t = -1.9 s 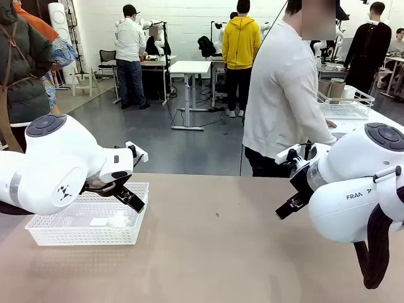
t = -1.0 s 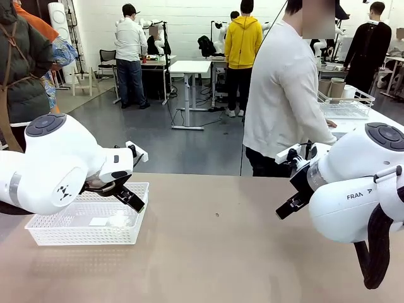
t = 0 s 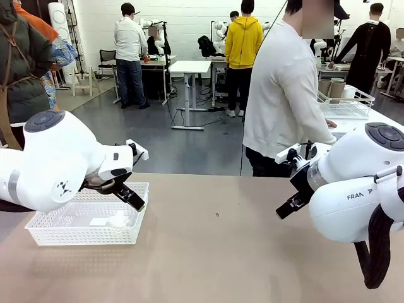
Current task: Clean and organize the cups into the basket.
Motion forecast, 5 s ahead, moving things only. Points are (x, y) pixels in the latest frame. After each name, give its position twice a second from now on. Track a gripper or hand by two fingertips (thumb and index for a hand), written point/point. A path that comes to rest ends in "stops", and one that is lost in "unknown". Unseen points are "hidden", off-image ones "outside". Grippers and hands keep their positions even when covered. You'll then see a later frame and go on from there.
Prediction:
brown cup: (324, 90) hidden hidden hidden hidden hidden (340, 65) (341, 71) (344, 81) (348, 86) (352, 83)
blue cloth: (335, 136) hidden hidden hidden (352, 85) (346, 74) (351, 70) (354, 76) (356, 90) (357, 97) (358, 95)
hand on the left: (331, 127)/(336, 126) outside outside outside outside outside outside outside outside (344, 79)/(350, 78) (346, 74)/(354, 72)
hand on the right: outside outside outside outside outside outside (351, 74)/(355, 73) (350, 77)/(355, 77) (350, 82)/(356, 83) (349, 85)/(356, 87) (348, 86)/(356, 89)
robot's left gripper: (140, 208)/(121, 194) (103, 188)/(87, 168) (88, 186)/(73, 164) (87, 178)/(76, 168) (44, 139)/(47, 163) (14, 133)/(15, 165) outside outside stops
robot's right gripper: (301, 200)/(279, 214) (322, 178)/(295, 198) (335, 175)/(305, 198) (326, 170)/(299, 183) (365, 165)/(367, 154) outside outside outside outside stops

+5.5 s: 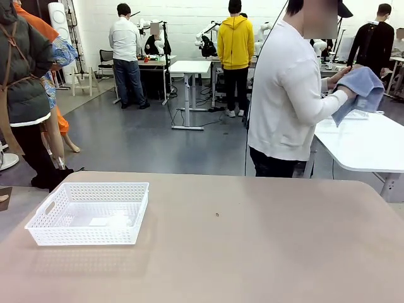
brown cup: (357, 81) (358, 85) (353, 90) (349, 88) (349, 89) (351, 101) (354, 143) (324, 215) (325, 220) stops
blue cloth: (360, 92) (357, 97) (351, 103) (347, 96) (338, 118) (345, 134) (345, 134) (345, 134) (345, 134) (345, 134) (345, 127)
hand on the left: (348, 69)/(357, 66) (354, 72)/(364, 72) (349, 80)/(360, 79) outside (342, 81)/(348, 77) (345, 93)/(350, 91) (346, 126)/(357, 121) (344, 133)/(359, 133) (344, 128)/(356, 126) outside outside
hand on the right: (347, 86)/(356, 92) (348, 85)/(358, 90) (343, 92)/(351, 98) (340, 91)/(350, 95) (343, 108)/(348, 112) (354, 112)/(360, 116) (349, 148)/(356, 156) (309, 211)/(309, 232) (324, 186)/(328, 198) (342, 150)/(347, 157) (357, 112)/(361, 114)

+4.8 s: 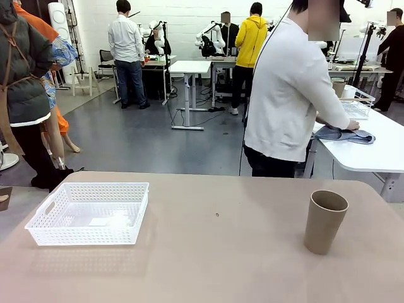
brown cup: (336, 92) hidden hidden hidden hidden (346, 80) (346, 85) (346, 89) (347, 91) (351, 87) (355, 83)
blue cloth: (345, 134) (345, 117) (343, 102) (342, 93) (353, 88) (360, 85) (357, 92) (354, 99) (352, 102) (350, 101) (358, 94)
hand on the left: outside outside outside outside outside (343, 73)/(351, 68) (342, 78)/(350, 74) (342, 82)/(348, 80) (342, 85)/(347, 84) outside (346, 74)/(353, 73)
hand on the right: (355, 124)/(359, 128) (361, 93)/(366, 94) (365, 75)/(370, 73) outside outside (355, 87)/(361, 88) (352, 89)/(357, 92) (349, 92)/(354, 95) (347, 92)/(353, 95) (350, 88)/(355, 92) (354, 88)/(364, 92)
robot's left gripper: outside (2, 187)/outside (11, 185)/outside (10, 187)/outside (6, 188)/outside (6, 188)/outside (5, 185)/outside (5, 185)/outside (5, 185)/outside (18, 182)/outside (40, 174)/(11, 176)
robot's right gripper: outside outside outside (402, 204)/outside (363, 219)/(381, 248) (347, 221)/(363, 248) (336, 221)/(347, 242) (335, 219)/(345, 240) (335, 219)/(345, 240) (332, 222)/(343, 243) (324, 223)/(334, 244)

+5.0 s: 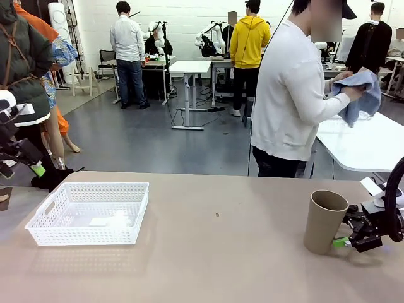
brown cup: (355, 83) (356, 89) (357, 93) (357, 94) (356, 94) (356, 93) (354, 89) (354, 86) (355, 86) (354, 87) (352, 87)
blue cloth: (358, 94) (357, 102) (354, 104) (353, 103) (352, 102) (351, 102) (349, 100) (348, 99) (349, 97) stops
hand on the left: (346, 74)/(353, 73) (348, 81)/(356, 75) (355, 86)/(364, 81) (357, 86)/(367, 83) (355, 86)/(365, 83) (352, 86)/(361, 81) (347, 82)/(354, 78) outside outside outside (336, 83)/(342, 83)
hand on the right: (354, 88)/(364, 92) (355, 92)/(363, 95) (354, 98)/(361, 104) (352, 100)/(360, 106) (351, 100)/(358, 106) (351, 99)/(358, 105) (350, 97)/(356, 102) (348, 97)/(354, 101) (347, 97)/(354, 100) (346, 92)/(355, 95) (352, 88)/(360, 90)
robot's left gripper: (40, 174)/(11, 176) (45, 181)/(16, 183) (46, 185)/(17, 188) (51, 197)/(22, 198) (58, 211)/(28, 209) (65, 208)/(38, 206) (70, 202)/(48, 199) (70, 197)/(53, 195) (64, 198)/(60, 197) (62, 198)/(61, 197) (55, 198)/(53, 198)
robot's right gripper: (324, 223)/(334, 244) (319, 220)/(330, 240) (312, 220)/(325, 241) (303, 221)/(316, 242) (303, 220)/(316, 241) (303, 221)/(316, 242) (304, 221)/(317, 243) (304, 231)/(307, 236) (304, 228)/(310, 238) (303, 227)/(311, 240) (304, 223)/(315, 242)

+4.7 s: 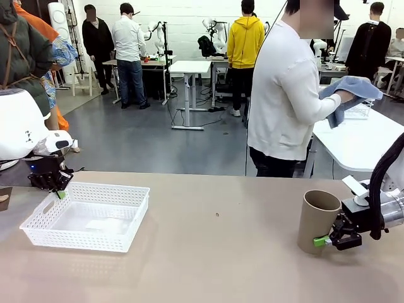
white plastic basket: (86, 217) (81, 220) (96, 231) (132, 234) (160, 238) (173, 237) (186, 237) stops
brown cup: (318, 222) (323, 216) (356, 168) (371, 140) (371, 140) (371, 140) (371, 140) (329, 139) (278, 137) (238, 161) (224, 180)
brown cup: (354, 87) (350, 87) (343, 96) (343, 100) (343, 100) (343, 100) (343, 100) hidden hidden hidden hidden
blue cloth: (349, 97) (353, 98) (340, 109) (344, 118) (344, 118) (343, 118) (342, 118) (342, 118) (344, 117) (347, 117) (348, 116)
hand on the left: outside (336, 83)/(342, 83) (342, 88)/(355, 92) (335, 93)/(342, 95) (336, 90)/(343, 92) (336, 91)/(343, 92) (336, 91)/(343, 93) outside outside outside outside
hand on the right: (345, 92)/(353, 95) (357, 85)/(364, 87) (347, 94)/(353, 99) (348, 99)/(353, 104) (347, 97)/(353, 102) (347, 97)/(353, 102) (347, 96)/(352, 101) outside outside (352, 93)/(358, 97) (350, 92)/(356, 96)
robot's left gripper: (61, 197)/(60, 197) (50, 200)/(48, 200) (57, 207)/(55, 207) (88, 212)/(86, 212) (117, 212)/(115, 212) (139, 210)/(137, 210) (145, 211)/(143, 211) stops
robot's right gripper: (304, 228)/(310, 238) (308, 218)/(319, 236) (341, 171)/(351, 187) (350, 147)/(360, 162) (350, 148)/(360, 162) (351, 148)/(360, 162) (351, 148)/(360, 162) (349, 147)/(358, 161) (280, 125)/(285, 140) (243, 172)/(247, 186) (228, 190)/(233, 204)

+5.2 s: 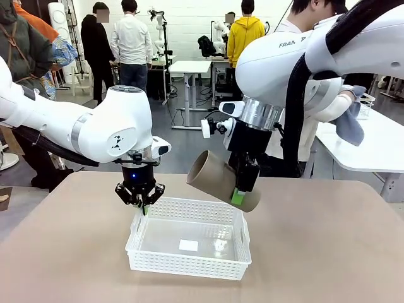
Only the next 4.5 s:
brown cup: (223, 182) (218, 189) (211, 208) (205, 226) (205, 238) (209, 245) (210, 248) stops
blue cloth: (348, 115) (345, 112) hidden hidden hidden hidden hidden hidden (337, 110) (350, 126)
hand on the right: (349, 92)/(354, 95) (344, 88)/(349, 92) outside outside outside outside outside outside (342, 102)/(348, 109) (356, 116)/(356, 124)
robot's right gripper: (229, 189)/(234, 203) (225, 194)/(231, 209) (215, 217)/(219, 233) (213, 232)/(214, 249) (214, 237)/(214, 256) (214, 236)/(214, 256) (222, 207)/(225, 230) (278, 190)/(290, 220) (324, 184)/(335, 213) (356, 214)/(371, 245)

